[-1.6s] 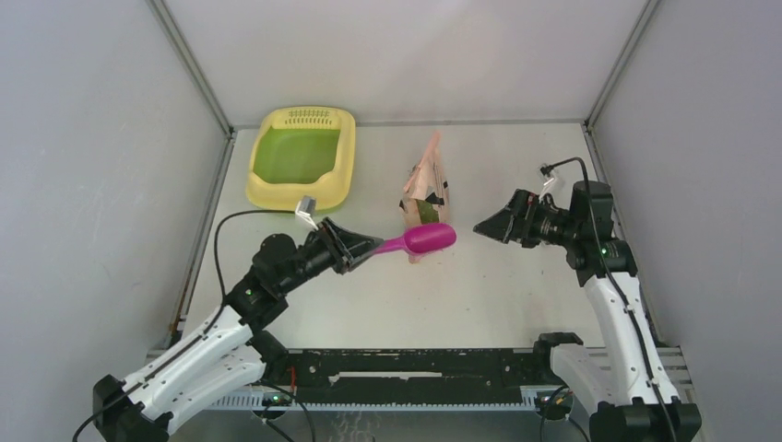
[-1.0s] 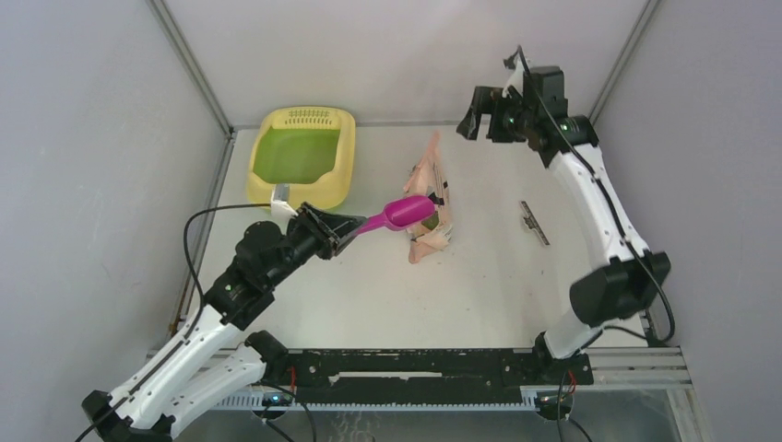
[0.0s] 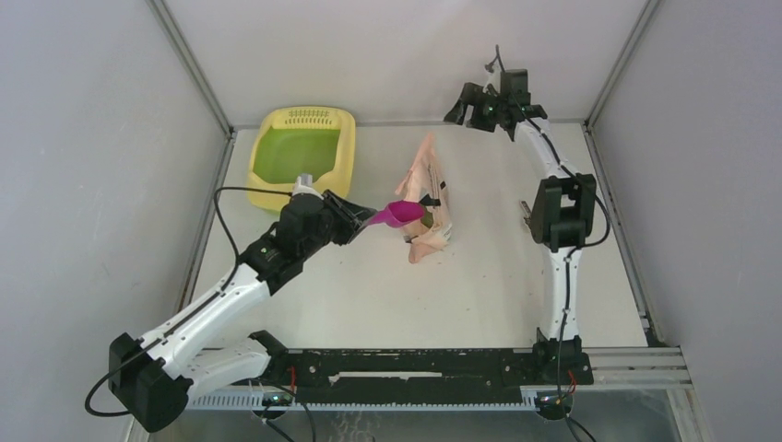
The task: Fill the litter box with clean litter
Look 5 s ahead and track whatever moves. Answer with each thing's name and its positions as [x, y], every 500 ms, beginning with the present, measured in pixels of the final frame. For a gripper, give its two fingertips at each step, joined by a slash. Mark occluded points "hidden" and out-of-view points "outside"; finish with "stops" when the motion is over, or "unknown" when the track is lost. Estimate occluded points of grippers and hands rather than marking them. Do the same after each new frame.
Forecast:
magenta plastic scoop: [390, 216] [391, 214] [393, 219] [393, 238] [389, 261] [384, 279] [374, 277] [369, 274] [372, 276] [390, 268] [421, 259]
peach litter bag: [425, 203] [424, 209] [421, 223] [416, 246] [416, 255] [411, 265] [404, 267] [401, 267] [402, 272] [418, 268] [444, 254]
robot's left gripper: [370, 217]/[374, 211] [374, 213]/[378, 208] [378, 208]/[384, 203] [382, 233]/[388, 230] [378, 260]/[384, 257] [366, 283]/[372, 281] [348, 280]/[353, 277] [345, 280]/[351, 277] [351, 280]/[358, 277] [371, 272]/[378, 270] [410, 268]/[416, 267]
robot's right gripper: [445, 119]/[465, 124] [415, 171]/[427, 173] [452, 212]/[463, 215] [458, 242]/[474, 243] [474, 220]/[494, 231] [470, 242]/[483, 262] [449, 254]/[461, 281] [439, 263]/[443, 273] [447, 279]/[447, 279] [460, 270]/[460, 270] [482, 245]/[482, 245]

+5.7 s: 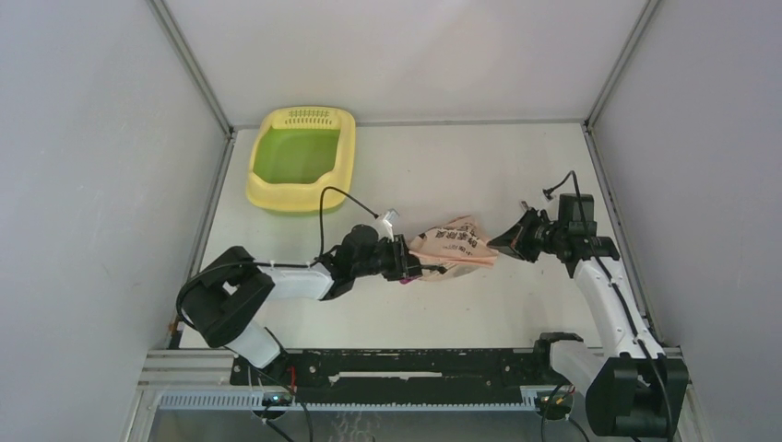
magenta plastic scoop: [430, 261] [419, 269] [408, 276] [408, 271] [407, 266] [397, 261] [380, 256] [381, 221] [348, 157] [309, 126] [288, 135]
robot's left gripper: [425, 271]/[429, 270] [415, 275]/[417, 274] [402, 288]/[403, 287] [398, 286]/[399, 285] [397, 284]/[397, 282] [383, 281]/[382, 279] [367, 274]/[367, 271] [365, 238]/[365, 235] [333, 172]/[334, 168] [300, 145]/[302, 140] [282, 153]/[286, 148]

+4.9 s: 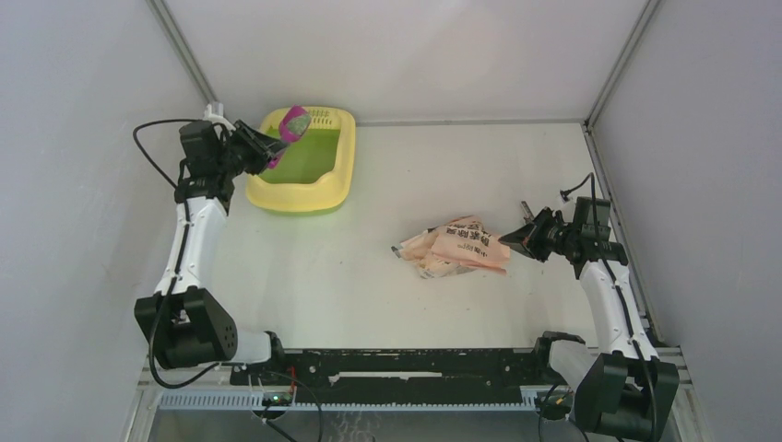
magenta plastic scoop: [288, 132] [286, 145] [280, 150] [269, 157] [278, 154] [309, 176] [352, 222] [371, 261] [372, 271] [377, 269] [390, 271]
peach litter bag: [455, 247] [453, 247] [452, 247] [452, 247] [451, 247] [450, 247] [450, 250] [453, 255] [448, 260] [445, 265] [441, 269]
robot's left gripper: [283, 148]/[287, 144] [282, 161]/[287, 157] [282, 164]/[288, 161] [256, 165]/[264, 163] [274, 167]/[282, 167] [297, 161]/[305, 160] [336, 253]/[341, 252] [352, 274]/[356, 273] [355, 280]/[361, 279] [361, 273]/[367, 272] [378, 277]/[384, 277]
robot's right gripper: [501, 240]/[501, 240] [500, 238]/[500, 238] [500, 237]/[500, 237] [498, 236]/[498, 236] [498, 236]/[498, 236] [498, 236]/[498, 236] [493, 245]/[493, 245] [493, 257]/[493, 257] [489, 266]/[489, 266] [483, 276]/[483, 276] [479, 282]/[479, 282]

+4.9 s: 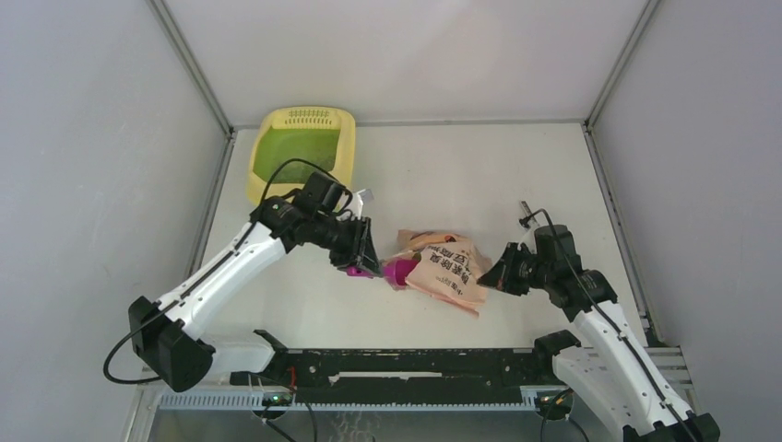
magenta plastic scoop: [389, 271] [397, 269] [405, 262] [406, 260] [409, 260] [412, 260] [419, 263] [431, 265] [428, 271] [419, 274] [413, 279]
peach litter bag: [441, 269] [441, 268] [438, 267] [438, 268] [439, 269] [439, 270] [443, 270] [449, 262] [453, 259] [452, 251] [450, 253]
robot's left gripper: [376, 275]/[382, 275] [383, 273]/[390, 273] [392, 267]/[399, 266] [395, 259]/[401, 259] [399, 265]/[405, 265] [405, 268]/[411, 268] [417, 278]/[422, 278] [434, 277]/[437, 275] [426, 278]/[427, 276] [414, 285]/[416, 283] [407, 290]/[409, 288]
robot's right gripper: [479, 282]/[479, 282] [478, 281]/[478, 281] [477, 280]/[477, 280] [476, 281]/[476, 281] [475, 282]/[475, 282] [476, 283]/[476, 283] [477, 283]/[477, 283] [482, 275]/[482, 275] [494, 261]/[494, 261] [494, 246]/[494, 246] [491, 247]/[491, 247]

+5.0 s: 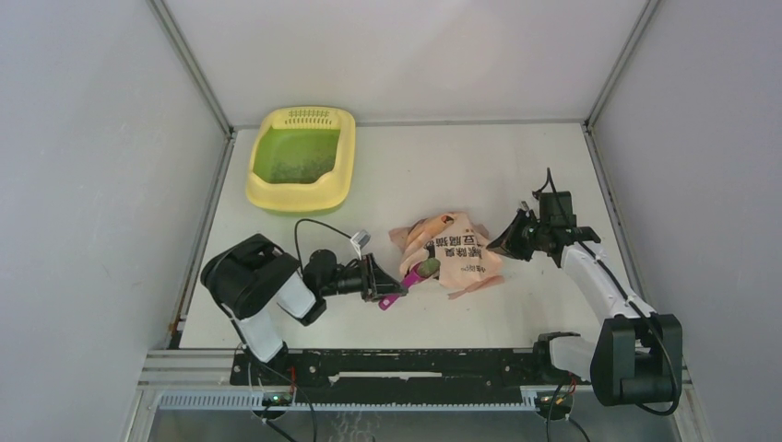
magenta plastic scoop: [413, 280] [415, 278] [415, 278] [413, 279] [414, 276] [411, 281] [411, 275] [401, 254] [379, 215] [357, 176] [326, 159]
peach litter bag: [450, 253] [450, 248] [452, 247] [452, 245] [453, 241] [453, 239] [453, 234] stops
robot's left gripper: [406, 290]/[408, 288] [412, 292]/[414, 291] [409, 291]/[410, 291] [402, 298]/[403, 297] [406, 296]/[407, 295] [397, 302]/[398, 302] [396, 297]/[397, 297] [393, 289]/[393, 289] [378, 271]/[377, 270] [362, 206]/[363, 204] [313, 166]/[314, 162]
robot's right gripper: [491, 247]/[491, 247] [491, 241]/[491, 241] [494, 237]/[494, 237] [494, 237]/[494, 237] [494, 230]/[494, 230] [495, 229]/[495, 229] [495, 223]/[495, 223] [495, 220]/[495, 220] stops

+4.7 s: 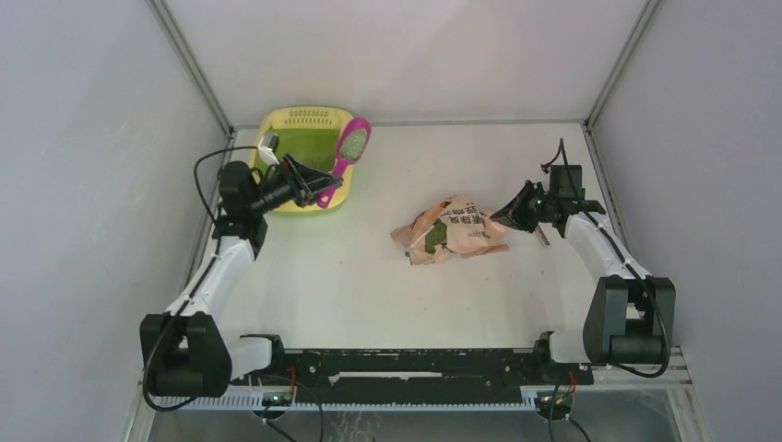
magenta plastic scoop: [346, 156] [307, 161] [269, 162] [268, 155] [289, 137] [317, 176] [347, 227] [362, 267] [376, 295] [381, 294] [386, 292]
peach litter bag: [450, 231] [449, 231] [448, 231] [448, 231] [447, 231] [445, 233] [442, 235] [441, 246] [440, 257] stops
robot's left gripper: [341, 181]/[341, 178] [296, 170]/[299, 166] [271, 178]/[277, 174] [268, 167]/[276, 166] [280, 163]/[287, 164] [293, 164]/[301, 166] [335, 250]/[342, 252] [352, 305]/[356, 305] [361, 316]/[366, 316] [370, 318]/[375, 318] [371, 312]/[376, 312]
robot's right gripper: [492, 218]/[492, 218] [491, 219]/[491, 219] [490, 219]/[490, 219] [490, 220]/[490, 220] [490, 221]/[490, 221] [490, 221]/[490, 221] [485, 227]/[485, 227] [484, 253]/[484, 253] [484, 260]/[484, 260] [483, 263]/[483, 263] [481, 272]/[481, 272]

